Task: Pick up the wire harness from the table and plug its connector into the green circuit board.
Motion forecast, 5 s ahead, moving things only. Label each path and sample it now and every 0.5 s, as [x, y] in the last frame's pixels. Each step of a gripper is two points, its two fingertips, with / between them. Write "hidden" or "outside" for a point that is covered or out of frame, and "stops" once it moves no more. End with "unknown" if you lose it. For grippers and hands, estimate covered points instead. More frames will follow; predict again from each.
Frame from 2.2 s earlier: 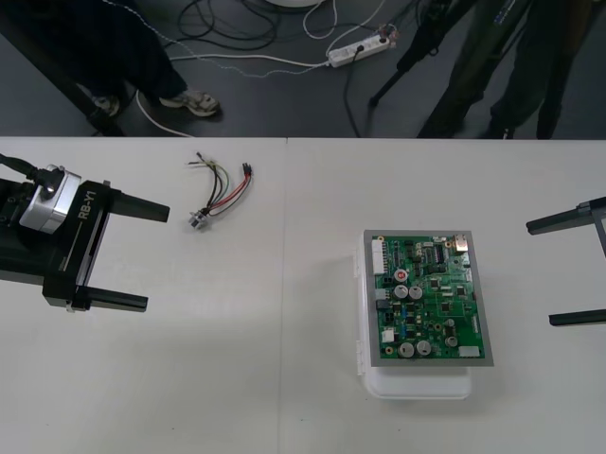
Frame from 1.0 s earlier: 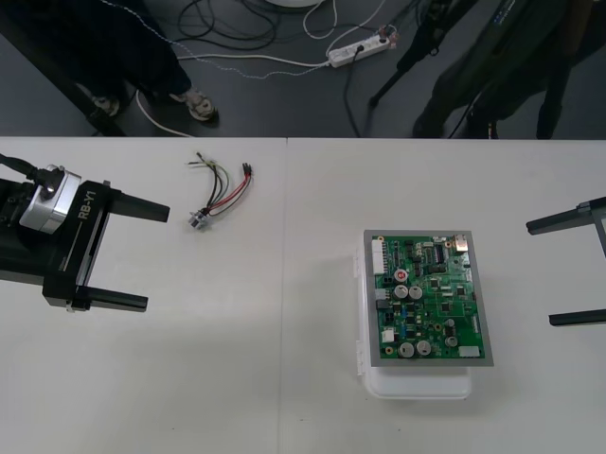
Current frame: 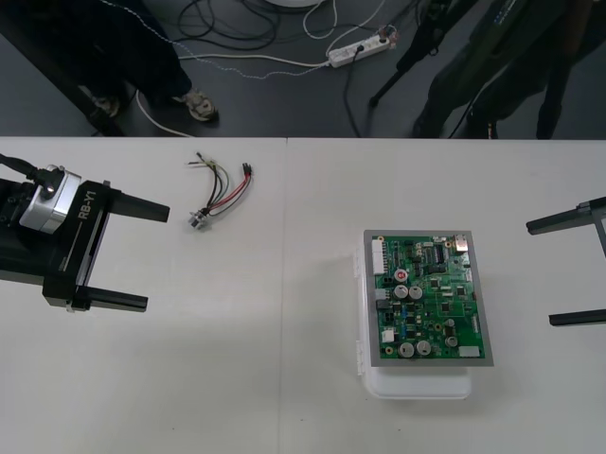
robot's left gripper: [142, 303]/[164, 225] [142, 303]/[164, 225] [142, 303]/[164, 225] [139, 315]/[161, 238] [137, 308]/[157, 233] [140, 288]/[156, 217] [145, 275]/[158, 205] [160, 256]/[168, 193] [174, 249]/[171, 195] [187, 241]/[171, 193] [203, 227]/[175, 191]
robot's right gripper: [547, 310]/[528, 231] [547, 310]/[528, 231] [547, 310]/[528, 231] [547, 310]/[528, 231] [546, 322]/[526, 244] [547, 324]/[524, 244] [541, 323]/[519, 241] [533, 323]/[513, 242] [533, 322]/[513, 242] [532, 317]/[512, 238] [532, 308]/[511, 230]

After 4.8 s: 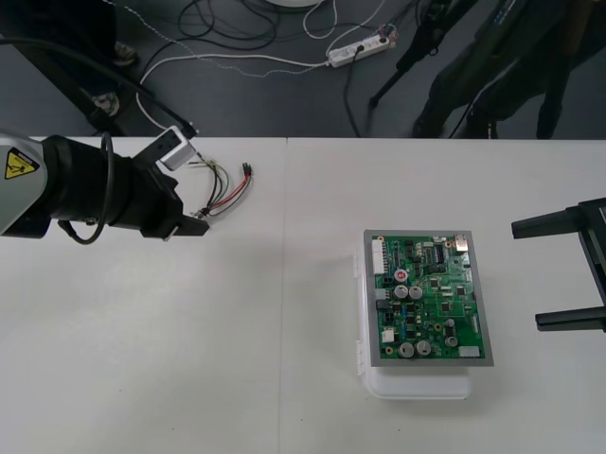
robot's left gripper: [199, 232]/[173, 192] [200, 222]/[171, 188] [190, 217]/[160, 184] [183, 218]/[154, 183] [195, 227]/[166, 193] [204, 230]/[174, 198] [209, 226]/[179, 196] [209, 235]/[180, 204] [212, 238]/[183, 207] [211, 237]/[182, 205] [202, 227]/[190, 214]
robot's right gripper: [532, 312]/[511, 232] [531, 307]/[511, 230] [518, 297]/[501, 219] [482, 281]/[473, 205] [469, 273]/[470, 196] [464, 252]/[467, 176] [466, 229]/[468, 158] [453, 240]/[450, 167] [434, 252]/[427, 178] [423, 261]/[414, 187] [419, 259]/[414, 181]

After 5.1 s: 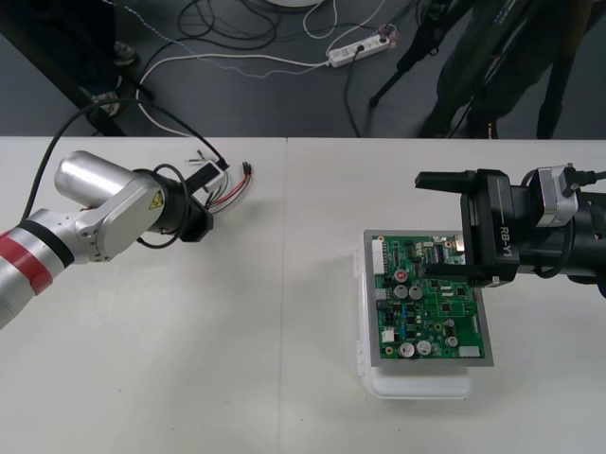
multicolored wire harness: [218, 191] [220, 189] [221, 187] [231, 185] [243, 182] [251, 186] [261, 204] [289, 223] [324, 241] [355, 257] [374, 272]
robot's left gripper: [201, 226]/[191, 215] [201, 226]/[191, 215] [205, 221]/[195, 210] [216, 209]/[206, 197] [220, 217]/[211, 203] [221, 224]/[213, 207] [218, 251]/[211, 233] [247, 279]/[241, 258] [275, 298]/[271, 275] [297, 322]/[297, 295] [304, 348]/[309, 316]

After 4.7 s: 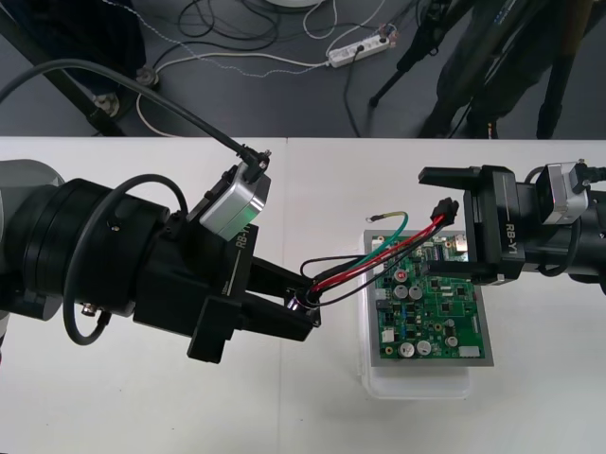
multicolored wire harness: [365, 264] [379, 277] [392, 305] [384, 318] [381, 323] [381, 319] [380, 316] [379, 314] stops
robot's left gripper: [302, 333]/[304, 304] [305, 353]/[311, 320] [312, 376]/[320, 341] [298, 399]/[310, 362] [293, 402]/[305, 366] [293, 399]/[304, 364] [293, 396]/[304, 361] [293, 396]/[304, 361] [296, 390]/[305, 357] stops
robot's right gripper: [422, 256]/[419, 176] [422, 257]/[418, 175] [428, 263]/[419, 179] [434, 263]/[424, 180] [461, 246]/[455, 162] [486, 237]/[480, 151] [518, 226]/[492, 142] [513, 243]/[473, 158] [514, 272]/[457, 176] [526, 298]/[450, 191] [529, 312]/[448, 198]

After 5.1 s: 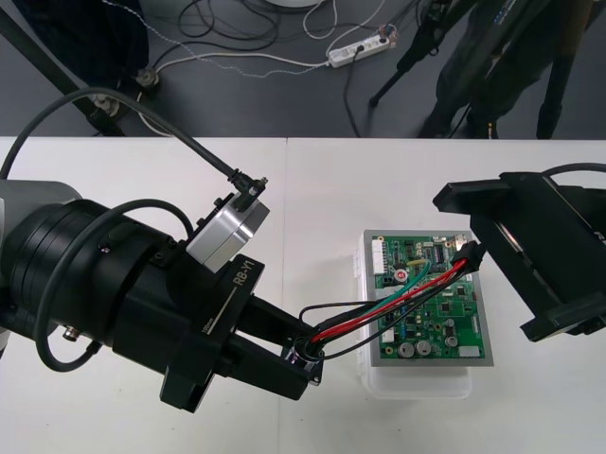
multicolored wire harness: [379, 311] [379, 311] [377, 312] [374, 312] [373, 312] [371, 311] [379, 308] [386, 302] [383, 298] [365, 294] [345, 283]
robot's left gripper: [297, 390]/[306, 356] [297, 390]/[306, 356] [297, 390]/[306, 356] [296, 391]/[305, 358] [291, 410]/[309, 344] [288, 425]/[314, 330] [303, 394]/[319, 306] [309, 335]/[312, 260] [279, 259]/[277, 203] [247, 228]/[251, 165] [247, 231]/[253, 156]
robot's right gripper: [530, 314]/[448, 201] [532, 321]/[446, 205] [495, 275]/[471, 243] [467, 272]/[459, 261] [468, 271]/[461, 260] [469, 271]/[461, 260] [470, 270]/[461, 259] [471, 269]/[463, 258] [467, 262]/[459, 252] [420, 272]/[415, 262] [395, 277]/[391, 267]

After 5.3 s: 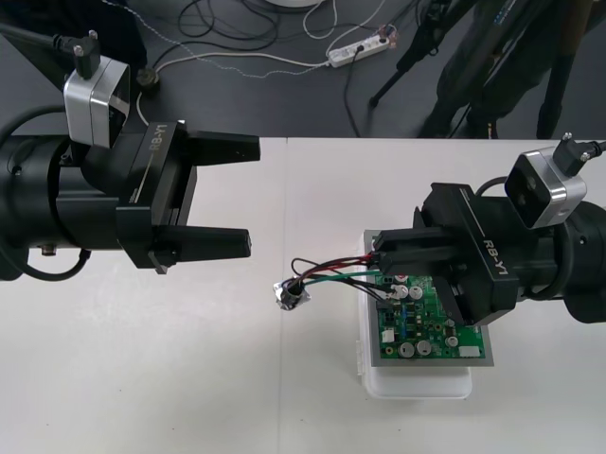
multicolored wire harness: [333, 277] [329, 252] [324, 252] [319, 259] stops
robot's left gripper: [245, 244]/[256, 160] [248, 272]/[262, 170] [247, 279]/[263, 176] [248, 273]/[263, 175] [254, 281]/[270, 184] [265, 294]/[282, 197] [287, 310]/[305, 213] [312, 307]/[326, 209] [321, 299]/[331, 203] [321, 299]/[331, 203] [323, 276]/[329, 219]
robot's right gripper: [382, 255]/[378, 245] [367, 225]/[365, 216] [352, 224]/[352, 214] [343, 229]/[344, 218] [335, 229]/[336, 218] stops

